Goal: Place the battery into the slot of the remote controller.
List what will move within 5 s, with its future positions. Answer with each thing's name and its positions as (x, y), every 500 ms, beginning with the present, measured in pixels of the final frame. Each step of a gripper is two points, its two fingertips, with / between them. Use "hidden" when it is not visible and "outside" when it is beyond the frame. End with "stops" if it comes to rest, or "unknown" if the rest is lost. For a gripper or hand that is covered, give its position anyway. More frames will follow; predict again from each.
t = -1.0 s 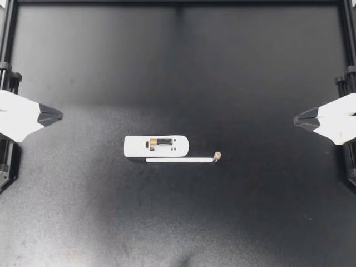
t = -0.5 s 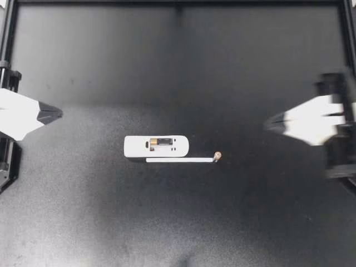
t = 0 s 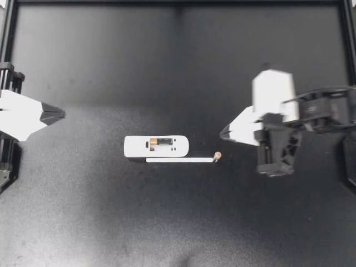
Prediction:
black and copper battery: (217, 157) (217, 157) (217, 157) (217, 157) (217, 157) (217, 157) (206, 154) (179, 145) (171, 145) stops
robot's left gripper: (53, 109)/(53, 109) (54, 110)/(54, 110) (55, 112)/(55, 112) (55, 112)/(55, 112) (55, 112)/(55, 112) (55, 112)/(55, 112) (80, 116)/(80, 116) (117, 124)/(117, 124) (125, 134)/(125, 134) (129, 138)/(129, 138) (127, 139)/(127, 139)
robot's right gripper: (226, 132)/(226, 132) (220, 145)/(220, 141) (218, 159)/(218, 136) (217, 161)/(218, 139) (216, 163)/(217, 141) (217, 159)/(218, 146) (210, 153)/(210, 145) (184, 146)/(185, 139) (178, 146)/(178, 138) stops

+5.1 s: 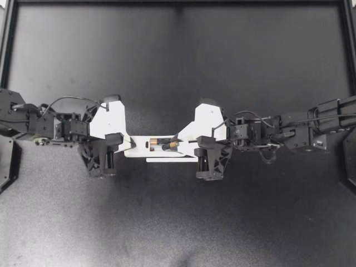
black and copper battery: (170, 145) (167, 147) (164, 147) stops
robot's left gripper: (127, 139)/(127, 139) (127, 139)/(127, 139) (127, 139)/(127, 139) (127, 139)/(127, 139) (127, 139)/(127, 139) (127, 139)/(127, 139) (127, 139)/(127, 139) (128, 139)/(128, 139) (128, 139)/(128, 139) (129, 139)/(129, 139) (150, 133)/(150, 133)
robot's right gripper: (176, 147)/(176, 139) (172, 148)/(172, 141) (171, 148)/(171, 141) (168, 157)/(168, 138) (171, 158)/(174, 139) (178, 144)/(183, 140) (185, 144)/(186, 144) (179, 143)/(180, 143) (173, 144)/(174, 144) (175, 146)/(176, 146) (201, 133)/(201, 132)

